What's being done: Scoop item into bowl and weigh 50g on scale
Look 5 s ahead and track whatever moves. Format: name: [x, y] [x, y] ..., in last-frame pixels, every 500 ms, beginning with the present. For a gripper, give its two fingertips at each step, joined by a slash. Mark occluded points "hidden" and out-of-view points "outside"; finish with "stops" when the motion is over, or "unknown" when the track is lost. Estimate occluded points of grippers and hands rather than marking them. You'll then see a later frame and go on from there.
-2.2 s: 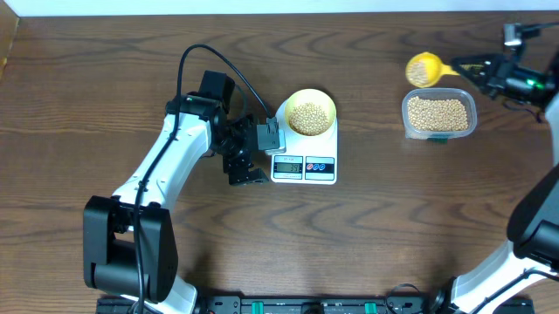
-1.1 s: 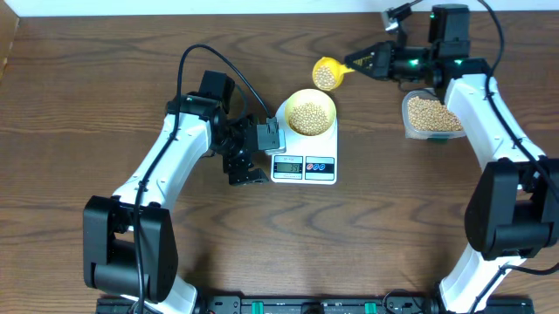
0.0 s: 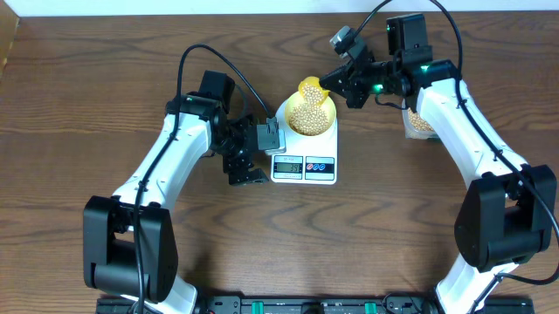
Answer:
yellow plastic scoop: [318, 89] [319, 88] [319, 88] [319, 88] [318, 89] [314, 92] [315, 90] [315, 90] [315, 88] [316, 83] [363, 78]
robot's right gripper: [321, 82]/[321, 82] [321, 82]/[321, 82] [321, 82]/[321, 82] [321, 82]/[321, 82] [321, 83]/[321, 83] [318, 86]/[318, 86] [319, 85]/[319, 85] [319, 84]/[319, 84] [319, 84]/[319, 84] [319, 74]/[319, 74] [371, 63]/[371, 63]

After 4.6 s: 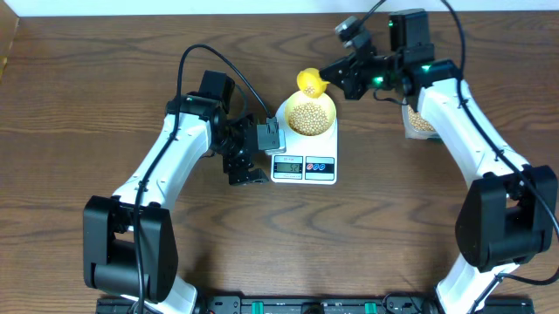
yellow plastic scoop: [317, 81] [375, 77] [417, 97] [446, 109] [455, 107] [460, 102] [463, 96] hidden [366, 31] [368, 13] [368, 6]
robot's right gripper: [323, 72]/[323, 72] [388, 66]/[388, 66] [441, 95]/[441, 95] [462, 93]/[462, 93] [448, 93]/[448, 93] [450, 86]/[450, 86] [450, 79]/[450, 79] [451, 64]/[451, 64] [364, 26]/[364, 26] [366, 20]/[366, 20] [375, 0]/[375, 0]

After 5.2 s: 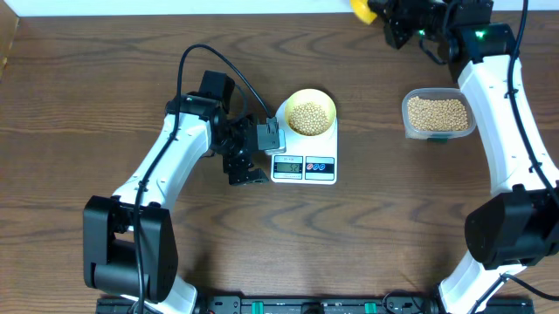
yellow plastic scoop: [368, 6] [341, 54] [323, 81] [321, 90] [317, 95] [313, 101] [310, 106] [306, 110] [311, 104] stops
robot's right gripper: [368, 5]/[368, 5] [340, 50]/[340, 50] [321, 78]/[321, 78] [310, 90]/[310, 90] [306, 93]/[306, 93] [305, 98]/[305, 98] [308, 106]/[308, 106] [303, 106]/[303, 106] [311, 92]/[311, 92] [315, 90]/[315, 90] [314, 88]/[314, 88]

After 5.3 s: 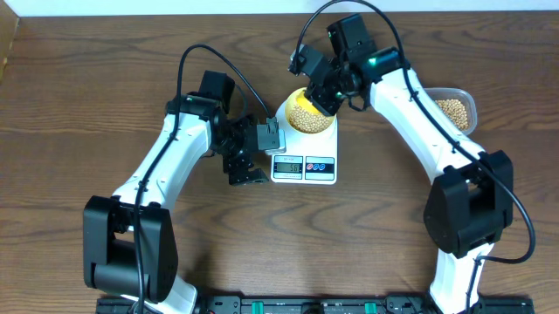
yellow plastic scoop: [311, 102] [304, 109] [302, 112] [318, 99] [311, 94] [314, 85] [316, 80] [316, 90] [311, 100] [308, 102] [310, 96]
yellow bowl: [310, 111] [306, 118] [303, 121] [304, 112] stops
robot's right gripper: [307, 96]/[307, 96] [303, 105]/[303, 105] [301, 112]/[301, 112] [321, 94]/[321, 94] [317, 87]/[317, 87] [322, 82]/[322, 82] [329, 70]/[329, 70] [322, 87]/[322, 87] [316, 99]/[316, 99] [313, 109]/[313, 109] [322, 98]/[322, 98]

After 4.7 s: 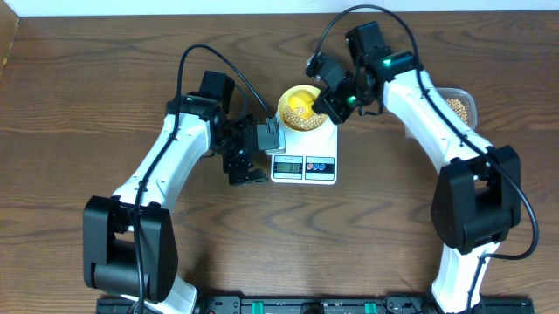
yellow plastic scoop: [307, 104] [312, 92] [313, 85] [314, 78] [320, 75] [319, 95] [307, 88] [307, 88] [307, 95] [307, 103] [305, 111]
robot's right gripper: [315, 108]/[315, 108] [321, 95]/[321, 95] [325, 89]/[325, 89] [327, 82]/[327, 82] [334, 79]/[334, 79] [326, 95]/[326, 95] [314, 92]/[314, 92] [315, 93]/[315, 93] [315, 101]/[315, 101] [317, 110]/[317, 110] [315, 117]/[315, 117]

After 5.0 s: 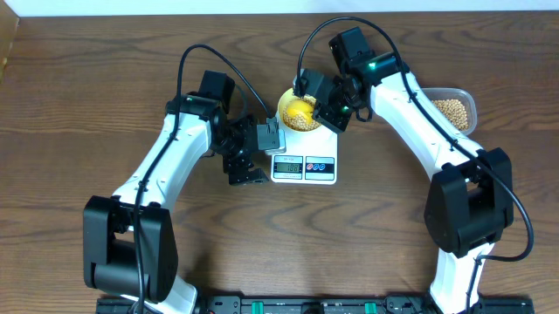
yellow plastic scoop: [305, 111] [306, 112] [314, 92] [342, 85] [370, 77] [398, 69] [443, 94] [448, 104] [448, 111] [451, 119] [452, 120]
robot's right gripper: [315, 117]/[315, 117] [317, 115]/[317, 115] [325, 98]/[325, 98] [324, 96]/[324, 96] [331, 84]/[331, 84] [410, 77]/[410, 77] [457, 102]/[457, 102] [449, 102]/[453, 105] [446, 94]/[478, 108] [461, 73]/[498, 82] [461, 72]/[499, 81]

